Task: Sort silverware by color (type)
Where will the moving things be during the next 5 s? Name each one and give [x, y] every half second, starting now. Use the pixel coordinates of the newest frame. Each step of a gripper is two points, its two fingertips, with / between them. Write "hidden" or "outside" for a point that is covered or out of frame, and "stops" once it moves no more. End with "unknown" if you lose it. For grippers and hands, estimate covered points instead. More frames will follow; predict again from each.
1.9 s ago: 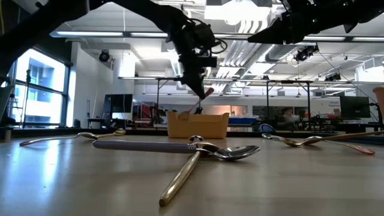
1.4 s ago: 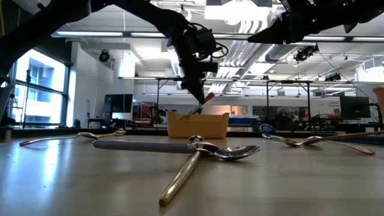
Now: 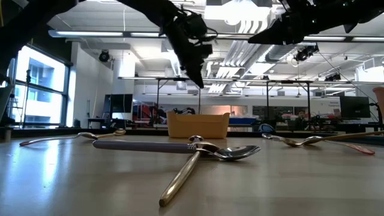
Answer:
gold spoon: [331, 139] [331, 139] [331, 139] [331, 139] [331, 139] [331, 139] [331, 139] [331, 139] [331, 139] [325, 135] [309, 99]
robot's left gripper: [202, 86]/[202, 86] [191, 73]/[191, 73] [179, 52]/[179, 52] [170, 56]/[170, 56] [161, 61]/[161, 61] [162, 72]/[162, 72] stops
robot's right gripper: [247, 40]/[247, 40] [243, 45]/[243, 45] [255, 78]/[255, 78] [262, 83]/[262, 83] [255, 100]/[256, 101] [235, 107]/[239, 112] [300, 117]/[297, 118] [311, 137]/[308, 136] [311, 150]/[307, 148] [311, 152]/[309, 152] [278, 101]/[278, 101]

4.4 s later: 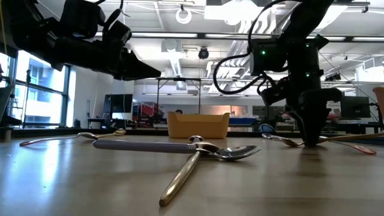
gold spoon: [331, 139] [301, 116] [338, 32] hidden hidden hidden hidden hidden hidden hidden hidden
robot's left gripper: [161, 74]/[161, 74] [161, 74]/[161, 74] [163, 68]/[163, 68] [163, 69]/[163, 69] [163, 68]/[163, 68] [166, 73]/[166, 73] [152, 68]/[151, 67] [121, 64]/[116, 55] [132, 114]/[123, 105] [128, 122]/[120, 110] [138, 113]/[129, 98]
robot's right gripper: [311, 153]/[308, 152] [285, 120]/[284, 120] [333, 43]/[333, 43] outside outside outside [253, 58]/[253, 58] [217, 42]/[217, 42] [194, 60]/[194, 60] [217, 51]/[217, 51] [229, 44]/[229, 44]

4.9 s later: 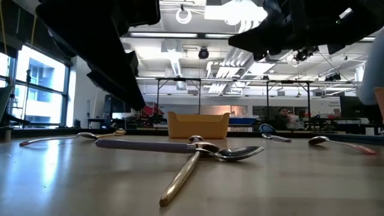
purple-handled spoon: [181, 149] [181, 149] [186, 149] [179, 57] [29, 48] hidden hidden hidden hidden hidden hidden
gold spoon: [188, 168] [188, 168] [188, 168] [178, 167] stops
robot's left gripper: [141, 108]/[132, 91] [136, 137]/[122, 133] [126, 159]/[121, 160] [123, 70]/[120, 65] outside outside outside outside [34, 36]/[33, 35] [154, 54]/[154, 54] [160, 79]/[160, 79]
robot's right gripper: [228, 42]/[228, 42] [228, 46]/[228, 46] [228, 49]/[228, 49] [229, 53]/[229, 53] [229, 56]/[229, 56] [229, 57]/[229, 57] [229, 58]/[229, 58] [229, 58]/[229, 58] [224, 58]/[224, 58] [233, 81]/[233, 81] [281, 118]/[286, 120]

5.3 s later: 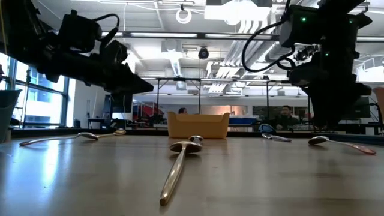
red-handled spoon: [342, 144] [342, 144] [328, 139] [266, 115] [212, 93] hidden hidden hidden hidden hidden hidden
robot's left gripper: [154, 89]/[154, 89] [148, 96]/[148, 96] [148, 96]/[148, 96] [145, 99]/[145, 99] [143, 100]/[144, 100] [142, 103]/[142, 103] [141, 104]/[141, 104] [142, 104]/[142, 104] [140, 111]/[140, 111] stops
robot's right gripper: [319, 127]/[328, 129] [316, 130]/[328, 131] [315, 149]/[323, 149] [242, 95]/[242, 95] [196, 93]/[196, 93] [193, 124]/[193, 124] [195, 111]/[194, 110] [197, 103]/[197, 103] [213, 108]/[213, 108] [202, 88]/[205, 91] [170, 120]/[191, 134]

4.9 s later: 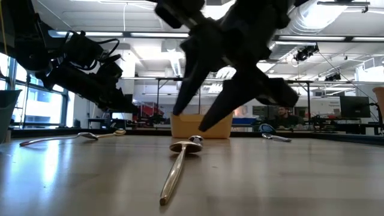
gold spoon: [178, 167] [189, 165] [201, 124] [305, 50] hidden hidden hidden hidden hidden hidden hidden
purple-handled spoon: [196, 142] [196, 142] [196, 142] [196, 142] [196, 142] [196, 142] [196, 142] [196, 142] [194, 139] [192, 134] [191, 118]
robot's right gripper: [178, 115]/[198, 128] [175, 152]/[193, 158] [182, 149]/[183, 149] [301, 46]/[302, 46] outside outside [340, 63]/[349, 70] [202, 106]/[213, 111] [187, 138]/[202, 142] [188, 143]/[189, 143] [186, 123]/[186, 123]

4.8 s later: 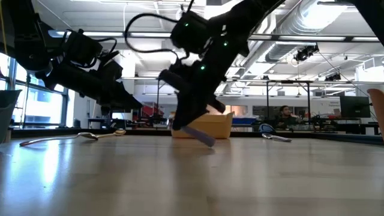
purple-handled spoon: [191, 131] [192, 98] [202, 66] [200, 57] [199, 48] [148, 31] [98, 14] [67, 4] hidden hidden hidden
robot's left gripper: [142, 107]/[142, 107] [147, 97]/[147, 97] [181, 72]/[181, 67] [199, 66]/[201, 55] [209, 57]/[210, 56] [192, 60]/[192, 59] [125, 39]/[126, 38] outside outside outside outside
robot's right gripper: [175, 129]/[175, 129] [182, 87]/[182, 87] [200, 54]/[200, 54] [200, 42]/[200, 42] [197, 35]/[197, 35] [195, 37]/[197, 46] [200, 38]/[202, 43] [202, 56]/[202, 56] [202, 57]/[202, 57] [202, 58]/[202, 58] [202, 60]/[202, 60]

